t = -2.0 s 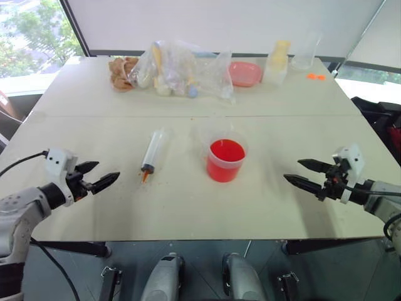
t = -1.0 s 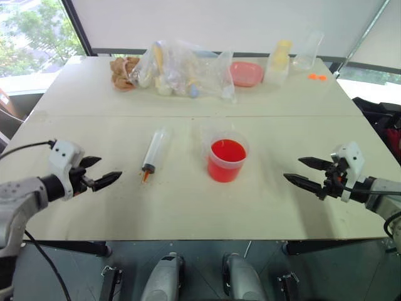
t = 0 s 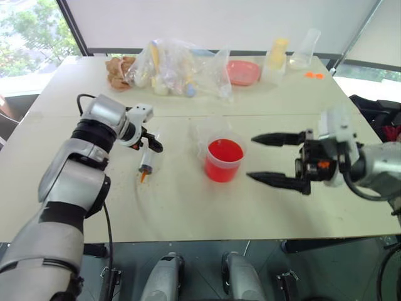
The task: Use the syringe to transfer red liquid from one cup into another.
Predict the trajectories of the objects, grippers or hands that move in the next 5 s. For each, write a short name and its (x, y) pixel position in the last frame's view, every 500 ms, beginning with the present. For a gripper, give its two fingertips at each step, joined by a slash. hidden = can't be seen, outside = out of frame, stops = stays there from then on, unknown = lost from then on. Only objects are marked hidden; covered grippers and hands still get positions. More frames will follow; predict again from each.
clear syringe with orange tip: (150, 152) (147, 153) (197, 99) (244, 88) (238, 112) (240, 123) (242, 115) (243, 112) (245, 109) (240, 94) (232, 72)
left gripper: (162, 150)/(144, 142) (160, 149)/(145, 142) (211, 94)/(195, 88) (259, 89)/(242, 78) (251, 114)/(238, 101) (253, 125)/(240, 112) (253, 118)/(240, 105) (252, 121)/(239, 109) (254, 119)/(240, 108) (249, 101)/(235, 90) (243, 75)/(228, 67)
right gripper: (246, 174)/(251, 139) (253, 187)/(253, 153) (276, 118)/(293, 92) (293, 64)/(321, 41) (264, 80)/(288, 52) (252, 89)/(269, 64) (253, 77)/(256, 71) (257, 71)/(268, 57) (274, 95)/(295, 73) (287, 115)/(307, 96) (277, 82)/(302, 58)

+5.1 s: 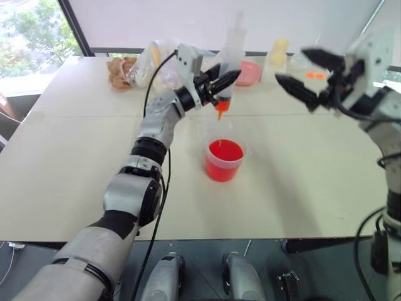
clear syringe with orange tip: (231, 68) (231, 76) (230, 84) (229, 91) (227, 95) (226, 98) (226, 93) (220, 64) (187, 86) (154, 147) (153, 149)
left gripper: (241, 70)/(227, 62) (241, 81)/(226, 71) (239, 90)/(225, 79) (238, 98)/(225, 87) (238, 99)/(224, 87) (237, 100)/(224, 88) (237, 93)/(224, 81) (233, 63)/(217, 54) (198, 81)/(184, 76) (162, 141)/(147, 134) (153, 135)/(136, 130)
right gripper: (275, 75)/(301, 50) (264, 51)/(291, 21) (252, 52)/(275, 21) (242, 51)/(254, 30) (240, 58)/(248, 42) (238, 64)/(243, 54) (234, 73)/(239, 65) (232, 94)/(246, 79) (263, 109)/(274, 93) (221, 174)/(225, 153) (223, 183)/(227, 163)

